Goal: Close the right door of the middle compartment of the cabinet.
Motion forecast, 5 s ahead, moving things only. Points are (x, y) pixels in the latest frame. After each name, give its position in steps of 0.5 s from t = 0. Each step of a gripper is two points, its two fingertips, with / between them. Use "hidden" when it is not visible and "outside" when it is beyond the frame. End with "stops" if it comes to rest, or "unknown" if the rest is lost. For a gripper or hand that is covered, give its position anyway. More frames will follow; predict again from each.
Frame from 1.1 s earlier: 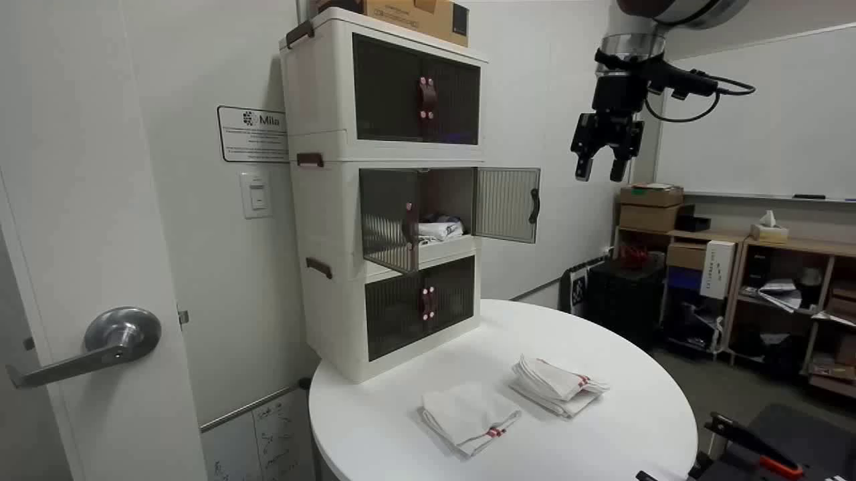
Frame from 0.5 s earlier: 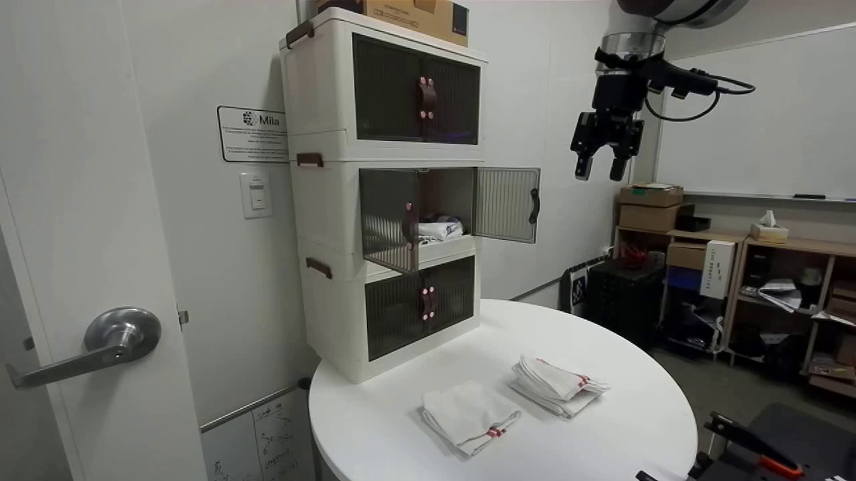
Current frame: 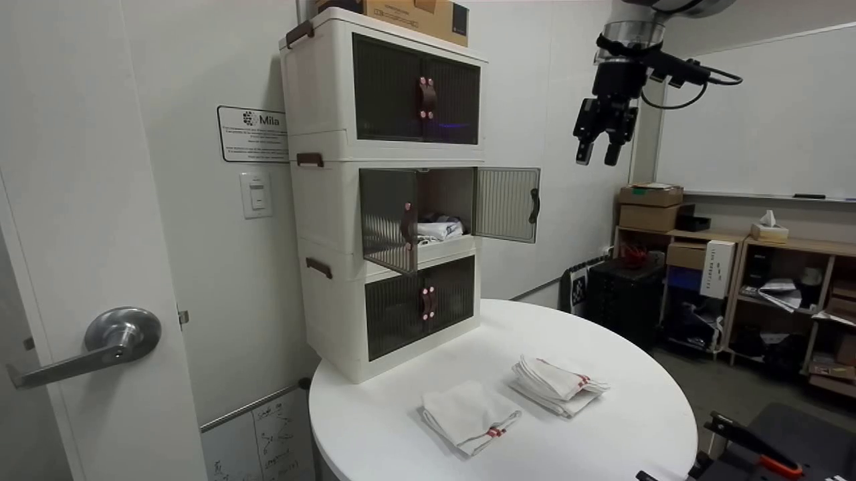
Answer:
ribbed translucent cabinet door with brown handle: (507, 203) (507, 203) (507, 203) (507, 203) (507, 203) (507, 203) (507, 203) (507, 203) (500, 205) (489, 206) (479, 206)
gripper: (609, 165)/(583, 166) (568, 165)/(548, 168) (549, 157)/(538, 162) (563, 151)/(552, 156) (562, 153)/(551, 158) (576, 155)/(565, 161) (558, 173)/(548, 180) (529, 185)/(524, 195) (514, 184)/(513, 192) (498, 189)/(504, 193) (486, 191)/(489, 196)

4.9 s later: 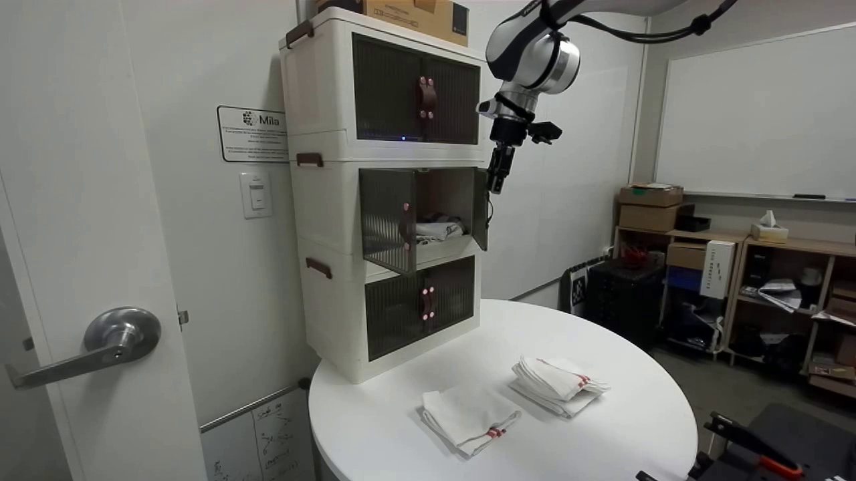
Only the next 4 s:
ribbed translucent cabinet door with brown handle: (481, 206) (472, 206) (462, 206) (457, 204) stops
gripper: (491, 192)/(496, 195) (473, 189)/(466, 196) (458, 188)/(441, 195) (452, 185)/(431, 193) (448, 187)/(426, 194) (446, 190)/(425, 197) (452, 190)/(430, 197) (476, 199)/(455, 203) (530, 191)/(504, 197)

